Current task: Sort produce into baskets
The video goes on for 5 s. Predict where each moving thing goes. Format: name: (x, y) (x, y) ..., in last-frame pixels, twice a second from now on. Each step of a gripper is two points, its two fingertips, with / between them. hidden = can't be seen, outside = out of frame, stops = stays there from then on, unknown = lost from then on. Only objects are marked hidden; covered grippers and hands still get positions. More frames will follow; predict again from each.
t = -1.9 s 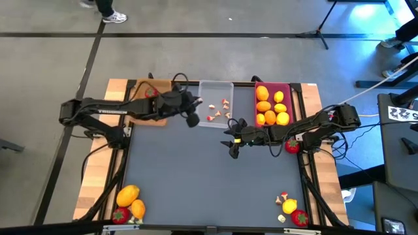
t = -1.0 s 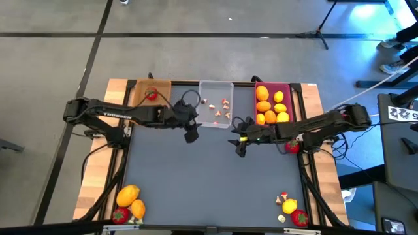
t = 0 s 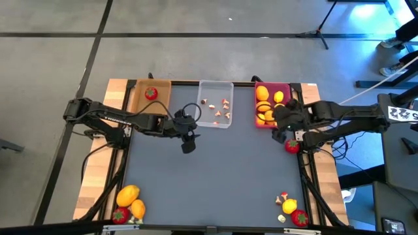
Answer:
red tomato: (292, 146) (292, 146) (292, 146) (292, 146) (292, 146) (292, 145) (293, 145) (286, 143) (261, 137) (230, 135) (216, 137)
robot's left gripper: (197, 127)/(200, 135) (197, 127)/(200, 135) (197, 127)/(199, 135) (197, 127)/(200, 135) (197, 127)/(199, 135) (197, 127)/(200, 135) (197, 127)/(200, 135) (197, 127)/(199, 136) (198, 130)/(201, 139) (205, 129)/(208, 138) (214, 129)/(217, 143)
robot's right gripper: (269, 128)/(277, 113) (279, 141)/(285, 129) (284, 149)/(290, 137) (284, 148)/(290, 136) (288, 150)/(291, 137) (291, 151)/(294, 138) (292, 151)/(295, 139) (288, 147)/(289, 139) (264, 141)/(267, 133) (233, 140)/(236, 132) (218, 143)/(220, 134)

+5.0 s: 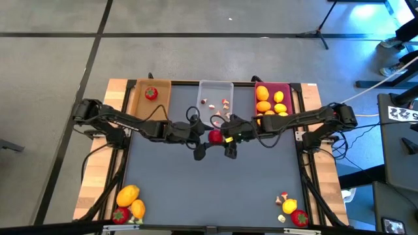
red tomato: (216, 137) (215, 137) (205, 133) (180, 114) (159, 99) hidden hidden hidden (162, 99) stops
robot's left gripper: (214, 129)/(217, 143) (215, 132)/(217, 142) (207, 129)/(210, 139) (181, 110)/(186, 118) (153, 94)/(163, 98) (155, 94)/(164, 97) (155, 92)/(164, 95) (154, 92)/(165, 96) (162, 93)/(173, 99) (172, 102)/(181, 109) (176, 108)/(184, 116)
robot's right gripper: (218, 143)/(220, 134) (217, 144)/(219, 135) (222, 149)/(225, 135) (228, 156)/(233, 143) (224, 160)/(229, 147) (224, 160)/(229, 147) (224, 159)/(229, 147) (224, 158)/(229, 146) (224, 158)/(229, 146) (232, 162)/(236, 149) (257, 184)/(260, 171)

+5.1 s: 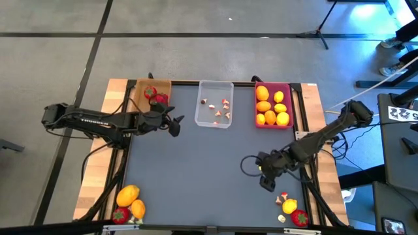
yellow lemon: (289, 206) (289, 206) hidden (289, 206) hidden hidden hidden hidden hidden hidden (275, 101)
robot's right gripper: (260, 184)/(265, 171) (280, 197)/(288, 186) (288, 210)/(297, 198) (288, 211)/(296, 198) (289, 208)/(294, 198) (285, 201)/(290, 190) (264, 167)/(270, 157) (262, 130)/(269, 120) (266, 109)/(274, 100) (270, 100)/(278, 93) (269, 100)/(280, 91)

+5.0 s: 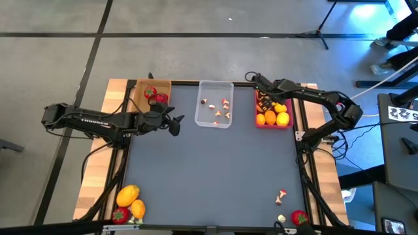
red-capped mushroom: (282, 193) (282, 193) (282, 193) (282, 193) (282, 193) hidden hidden hidden hidden (236, 151) (226, 129)
robot's right gripper: (269, 100)/(280, 91) (266, 103)/(277, 92) (261, 131)/(271, 119) (265, 161)/(273, 148) (275, 183)/(285, 173) (281, 193)/(287, 187) (281, 194)/(285, 191) (282, 196)/(282, 195) (261, 176)/(261, 175) (238, 151)/(239, 150) (227, 129)/(228, 127)

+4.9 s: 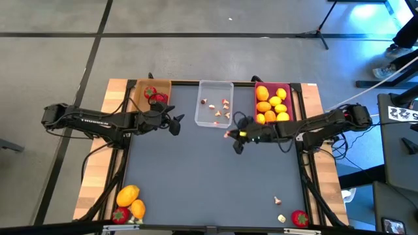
red-capped mushroom: (227, 134) (225, 106) (227, 110) (227, 111) (227, 112) (227, 112) (227, 112) (227, 112) (227, 112) (227, 112) hidden
beige mushroom: (278, 200) (278, 200) (278, 200) (278, 200) hidden hidden hidden hidden hidden (229, 137) (226, 110)
robot's right gripper: (228, 134)/(229, 133) (227, 106)/(228, 105) (224, 113)/(228, 107) (238, 155)/(238, 148) (257, 187)/(259, 181) (276, 199)/(280, 194) (277, 204)/(282, 200) (278, 201)/(278, 201) (250, 186)/(251, 185) (233, 147)/(233, 145) (224, 113)/(225, 112)

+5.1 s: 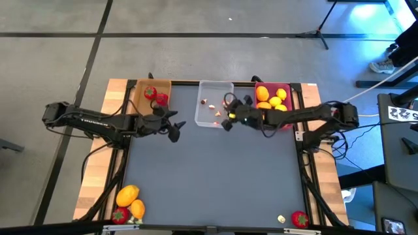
beige mushroom: (225, 104) (221, 112) stops
cream-white mushroom: (281, 219) (281, 219) (281, 219) (281, 219) hidden hidden hidden hidden (256, 187) (244, 165) (229, 129)
robot's right gripper: (224, 108)/(225, 107) (222, 109)/(227, 104) (232, 144)/(234, 137) (250, 179)/(251, 172) (264, 200)/(267, 193) (284, 216)/(289, 209) (282, 224)/(287, 217) (283, 220)/(284, 219) (269, 207)/(269, 207) (246, 167)/(246, 166) (229, 132)/(230, 131)

